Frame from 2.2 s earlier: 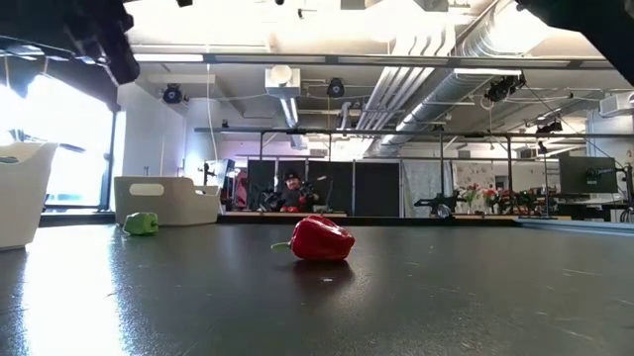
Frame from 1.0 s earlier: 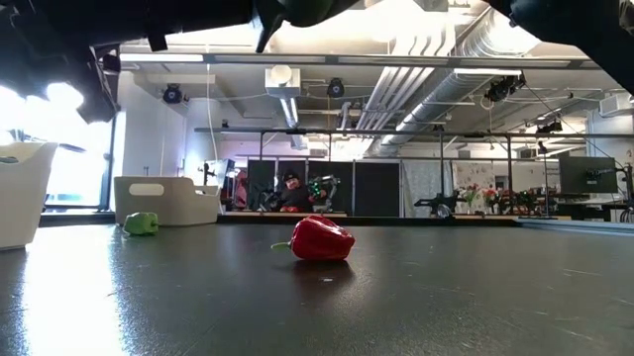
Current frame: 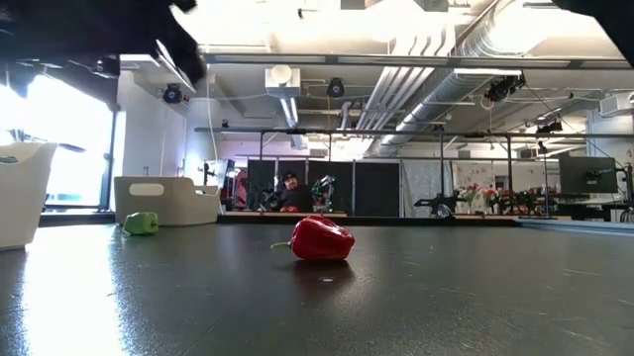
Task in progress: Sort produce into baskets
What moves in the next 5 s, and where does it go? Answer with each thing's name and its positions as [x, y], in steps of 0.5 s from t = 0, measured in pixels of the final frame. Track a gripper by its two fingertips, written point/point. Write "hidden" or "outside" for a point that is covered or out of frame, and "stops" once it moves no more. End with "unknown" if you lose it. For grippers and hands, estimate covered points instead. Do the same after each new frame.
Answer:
red bell pepper: [321, 238] [321, 238] [328, 239] [357, 224] [400, 186] [525, 110] [601, 82] hidden hidden hidden hidden
left gripper: [127, 36]/[125, 34] [133, 41]/[131, 37] [136, 44]/[134, 40] [137, 46]/[135, 43] [137, 48]/[135, 45] [135, 48]/[134, 45] [133, 47]/[131, 44] [131, 49]/[129, 45] [130, 56]/[128, 52] [140, 68]/[138, 65] [151, 89]/[149, 86]
right gripper: outside [195, 169]/[217, 168] [290, 213]/[320, 203] [326, 234]/[346, 221] [391, 192]/[399, 185] [515, 119]/[521, 110] [592, 92]/[599, 81] outside outside outside [433, 101]/[438, 99]

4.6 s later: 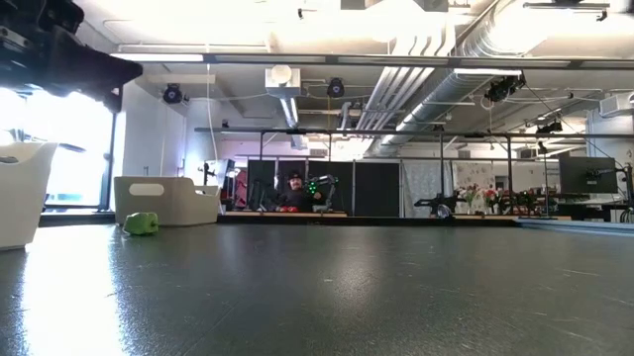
green bell pepper: [141, 223] [141, 223] [141, 223] [141, 223] [130, 223] [119, 222] [116, 216] [147, 187] [167, 150] [170, 165] hidden
left gripper: [143, 70]/[141, 67] [154, 94]/[152, 91] [152, 137]/[147, 136] [150, 181]/[142, 182] [141, 197]/[140, 196] [133, 213]/[138, 210] [133, 219]/[142, 214] [165, 181]/[169, 176] [185, 140]/[189, 136] [185, 157]/[189, 154] [186, 178]/[191, 175]
right gripper: outside [433, 101]/[438, 99] [386, 130]/[387, 127] [339, 159]/[337, 155] [340, 160]/[338, 157] [341, 161]/[338, 158] [342, 162]/[339, 159] [344, 166]/[341, 163] [352, 181]/[350, 177] [355, 187]/[353, 184] [354, 186]/[351, 183]

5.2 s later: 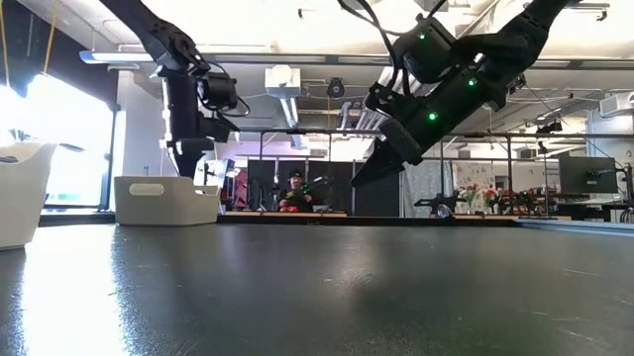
left gripper: [186, 185]/[191, 183] [216, 170]/[219, 167] [238, 118]/[240, 114] [237, 101]/[237, 98] [229, 100]/[228, 97] [215, 93]/[214, 89] [195, 78]/[194, 74] [176, 69]/[175, 65] [169, 81]/[167, 77] [171, 98]/[169, 94] [171, 102]/[169, 98]
right gripper: [354, 186]/[351, 183] [359, 189]/[357, 185] [342, 171]/[339, 167] [368, 144]/[365, 139] [428, 118]/[424, 113] [470, 112]/[467, 106] [484, 109]/[482, 103] stops

